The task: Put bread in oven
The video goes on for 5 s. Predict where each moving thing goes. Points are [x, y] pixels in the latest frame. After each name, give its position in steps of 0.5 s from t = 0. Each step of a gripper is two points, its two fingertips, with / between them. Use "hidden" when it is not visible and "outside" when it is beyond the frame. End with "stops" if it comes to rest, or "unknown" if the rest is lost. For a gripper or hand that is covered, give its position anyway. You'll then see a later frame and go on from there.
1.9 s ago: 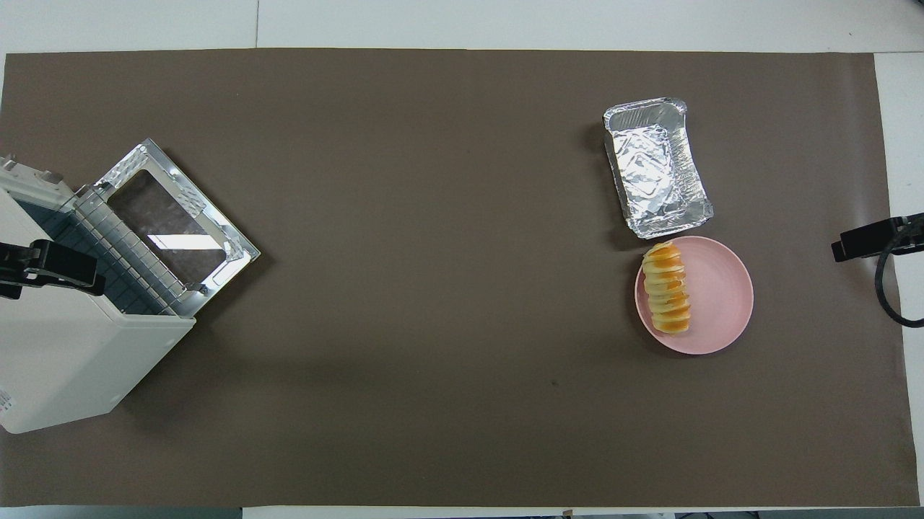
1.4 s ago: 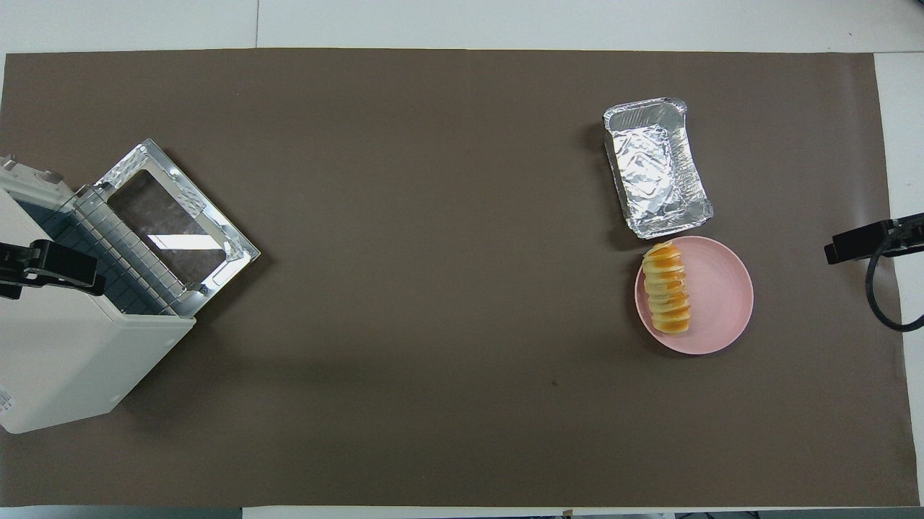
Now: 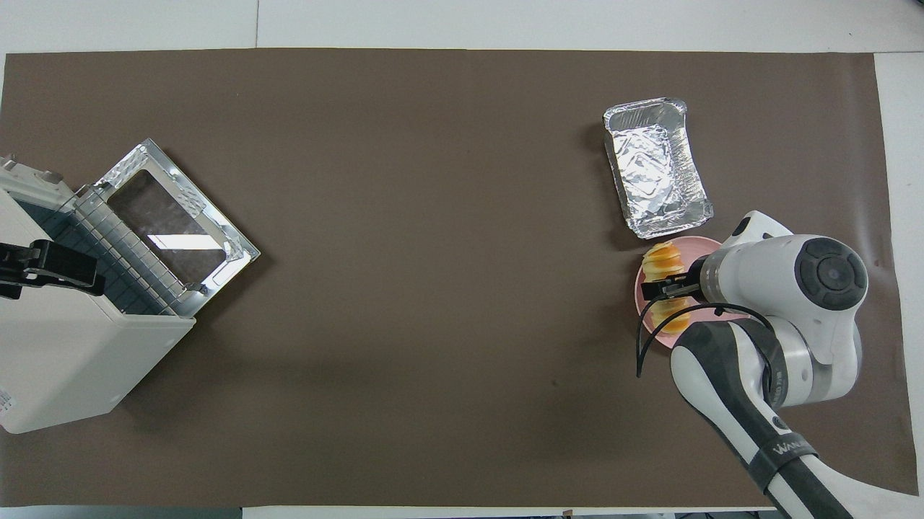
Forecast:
ridged golden bread roll: [666, 288] [666, 288] [666, 288] [668, 286] [673, 276] [692, 219] [668, 170] [644, 162] [640, 164] stops
robot's right gripper: [704, 276]/[653, 286] [700, 273]/[650, 284] [698, 273]/[648, 282] [684, 276]/[655, 281] [677, 270]/[668, 272] [698, 202]/[691, 204] [658, 154]/[651, 156] [643, 149]/[637, 151] [660, 153]/[634, 159] [722, 136]/[671, 152] [713, 143]/[668, 160]

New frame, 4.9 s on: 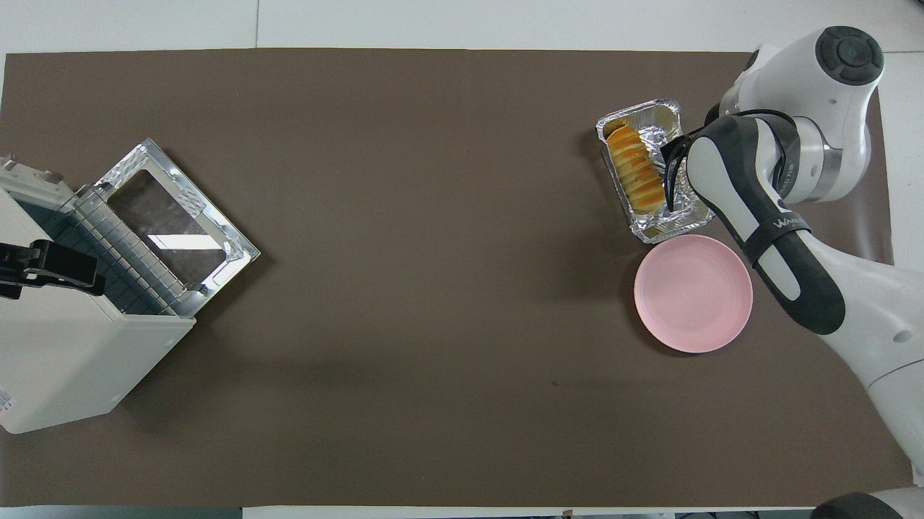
ridged golden bread roll: [635, 169] [635, 169] [639, 170] [620, 184] [434, 239] [406, 254] [407, 261] stops
aluminium foil tray: [655, 170] [655, 170] [658, 170] [643, 185] [439, 243] [409, 261] [412, 268] stops
robot's left gripper: [94, 285]/[15, 290] [94, 285]/[15, 289] [89, 280]/[10, 286] [90, 280]/[11, 286] [89, 275]/[11, 281] [113, 258]/[33, 263] [135, 250]/[55, 254] [210, 237]/[133, 239] [394, 205]/[331, 210] [453, 239]/[399, 243] [468, 259]/[425, 263]
robot's right gripper: [718, 139]/[671, 156] [693, 153]/[675, 160] [686, 160]/[685, 161] [632, 174]/[631, 174] [488, 232]/[487, 232] [453, 259]/[452, 259] [468, 263]/[442, 259] [581, 214]/[523, 208] [738, 193]/[675, 198] [843, 224]/[766, 235] [886, 258]/[805, 270]

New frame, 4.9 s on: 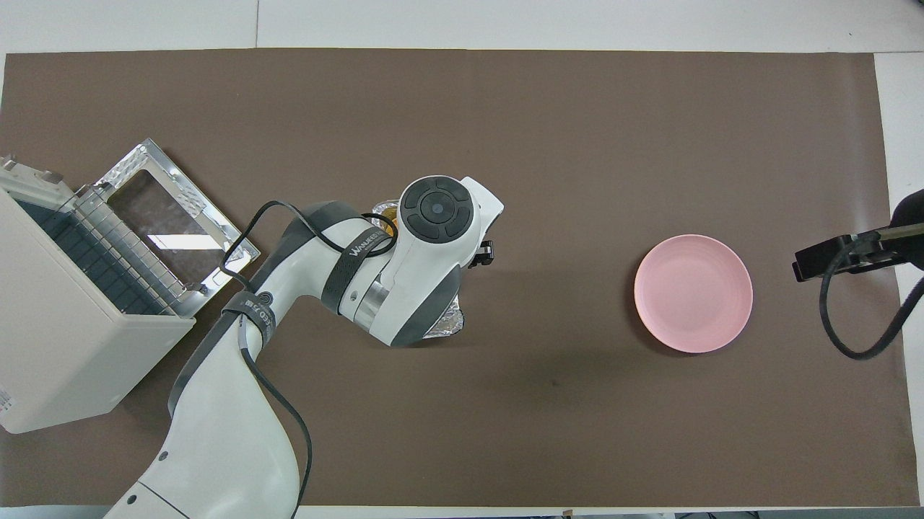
ridged golden bread roll: [410, 261] [410, 261] [408, 260] [373, 245] [198, 219] [123, 230] [106, 254] [106, 253] [104, 249] [90, 262] [88, 264]
aluminium foil tray: [417, 268] [417, 268] [415, 267] [375, 249] [202, 225] [129, 235] [117, 249] [111, 249] [101, 247] [88, 250] [87, 251]
robot's left gripper: [467, 258]/[423, 262] [467, 269]/[440, 271] [455, 272]/[454, 272] [399, 228]/[398, 228] [246, 186]/[246, 186] [165, 199]/[164, 200] [147, 226]/[146, 227] [147, 211]/[146, 212] [140, 224]/[139, 224] [121, 243]/[120, 244] [119, 244]/[118, 245]
robot's right gripper: [883, 258]/[802, 271] [896, 255]/[815, 266] [892, 255]/[812, 266] [892, 255]/[812, 266] [892, 255]/[812, 266] [892, 255]/[812, 266] [892, 255]/[812, 266] [892, 255]/[812, 266] [892, 255]/[812, 266] [894, 276]/[813, 288] [917, 348]/[833, 359]

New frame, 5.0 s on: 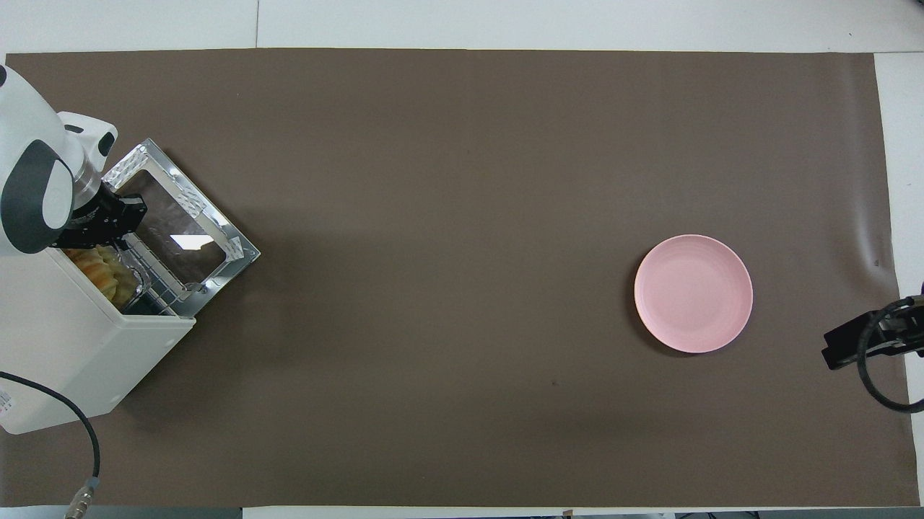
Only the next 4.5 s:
robot's left gripper: [119, 244]/[118, 245] [134, 232]/[104, 244] [134, 200]/[70, 222] [93, 199]/[21, 214] [45, 241]/outside [58, 243]/outside [69, 242]/outside [100, 231]/[20, 230] stops
robot's right gripper: [917, 348]/[833, 359] [917, 348]/[833, 359] [917, 348]/[833, 359] [917, 347]/[833, 358] [915, 273]/[831, 283] outside/[844, 251] [915, 245]/[833, 252] stops

